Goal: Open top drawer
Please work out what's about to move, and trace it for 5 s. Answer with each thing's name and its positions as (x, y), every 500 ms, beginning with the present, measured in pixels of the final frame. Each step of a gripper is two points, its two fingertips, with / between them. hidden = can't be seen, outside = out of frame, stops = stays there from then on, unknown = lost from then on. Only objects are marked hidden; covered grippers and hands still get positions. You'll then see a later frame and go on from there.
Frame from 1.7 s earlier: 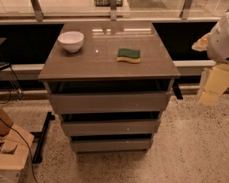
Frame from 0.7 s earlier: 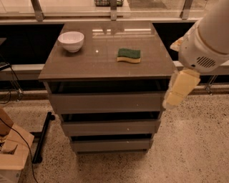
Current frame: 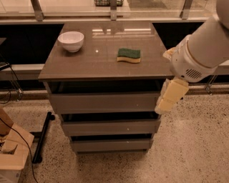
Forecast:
robot gripper with yellow fingers: (164, 55)/(158, 112) (167, 67)/(158, 120) (167, 72)/(155, 121) (165, 74)/(150, 120) (159, 79)/(140, 122) (157, 85)/(136, 123) (152, 86)/(132, 120) (147, 86)/(129, 116) (144, 86)/(127, 112) (141, 90)/(132, 105) (140, 91)/(134, 103)

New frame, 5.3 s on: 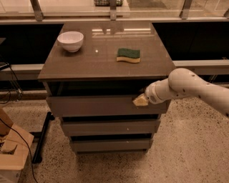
gray top drawer: (109, 100) (109, 100) (109, 100) (109, 102) (109, 105) (109, 105) (109, 104) (109, 105) (109, 105) (109, 106) (109, 107)
robot gripper with yellow fingers: (140, 91)/(134, 103) (138, 90)/(130, 106) (136, 89)/(128, 110) (137, 94)/(133, 111) (137, 100)/(136, 110) (137, 100)/(136, 109) (136, 99)/(136, 108) (136, 99)/(134, 114) (138, 100)/(135, 117) (139, 101)/(135, 120) (140, 104)/(136, 121)

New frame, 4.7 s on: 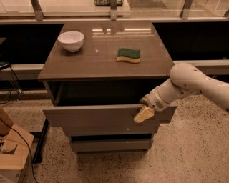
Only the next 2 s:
gray top drawer: (109, 106) (109, 108) (109, 110) (110, 115) (110, 118)
robot gripper with yellow fingers: (140, 101)/(136, 120) (140, 106)/(137, 121) (139, 110)/(138, 122) (140, 116)/(135, 136) (145, 120)/(138, 154)

